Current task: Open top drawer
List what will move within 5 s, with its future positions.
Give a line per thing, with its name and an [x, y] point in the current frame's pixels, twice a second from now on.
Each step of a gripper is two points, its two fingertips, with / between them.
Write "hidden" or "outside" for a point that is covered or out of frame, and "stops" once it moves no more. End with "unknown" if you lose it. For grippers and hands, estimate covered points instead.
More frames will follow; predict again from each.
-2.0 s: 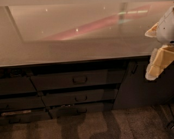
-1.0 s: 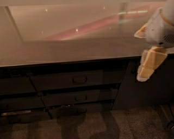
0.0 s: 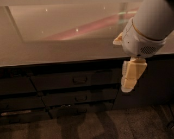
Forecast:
robot gripper: [114, 43]/[126, 91] [112, 43]/[128, 90] [111, 43]/[128, 89] [109, 44]/[127, 88] [108, 44]/[125, 85] [107, 47]/[122, 81] [107, 48]/[121, 79] [99, 48]/[111, 78] [91, 48]/[102, 76] [91, 53]/[101, 79] [90, 67]/[97, 87]

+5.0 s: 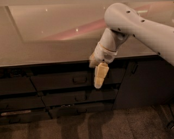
robot gripper: [90, 67]/[97, 87] [88, 71]/[97, 100] [87, 72]/[97, 104] [88, 71]/[97, 104] [88, 69]/[98, 104] [91, 69]/[100, 101] [92, 68]/[100, 100] [91, 67]/[100, 101] [91, 66]/[100, 99] [93, 65]/[101, 97] [95, 68]/[102, 97]

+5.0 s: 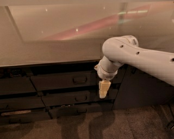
robot gripper: [95, 68]/[102, 97] [95, 73]/[101, 102] [96, 73]/[102, 102] [95, 72]/[103, 102] [95, 72]/[103, 102] [95, 71]/[103, 101] [97, 69]/[105, 97] [97, 69]/[105, 97] [97, 70]/[105, 97] [99, 70]/[107, 96] [100, 70]/[107, 96]

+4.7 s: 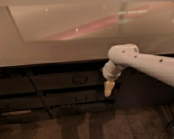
robot gripper: [100, 70]/[107, 96] [101, 70]/[107, 96] [101, 70]/[107, 95] [102, 70]/[107, 94] [102, 71]/[105, 88] [102, 72]/[103, 83] [102, 72]/[103, 82] stops

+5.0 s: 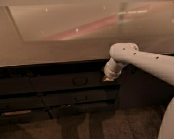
dark gray drawer: [78, 80] [78, 81] [78, 83] [78, 83] [78, 83] [78, 83] [78, 83] [78, 84] stops
robot gripper: [102, 72]/[103, 81] [102, 74]/[103, 82] [102, 76]/[104, 83] [102, 76]/[104, 84] [102, 76]/[103, 84] [101, 76]/[103, 85] [102, 76]/[103, 85] [102, 77]/[103, 86] [102, 78]/[104, 87] [102, 78]/[104, 88] [102, 79]/[104, 89]

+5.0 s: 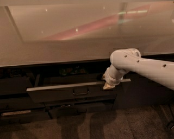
dark gray drawer: [78, 86] [78, 86] [78, 86] [78, 86] [78, 87] [78, 88] [79, 88] [79, 89] [79, 89] [79, 91] [79, 92]
robot gripper: [102, 79]/[104, 89] [102, 79]/[104, 89] [102, 80]/[104, 90] [102, 80]/[104, 90] [102, 81]/[104, 91] [102, 82]/[104, 92] [102, 83]/[105, 94] [102, 84]/[104, 94] [102, 84]/[104, 95] [102, 87]/[105, 97] [102, 90]/[105, 101]

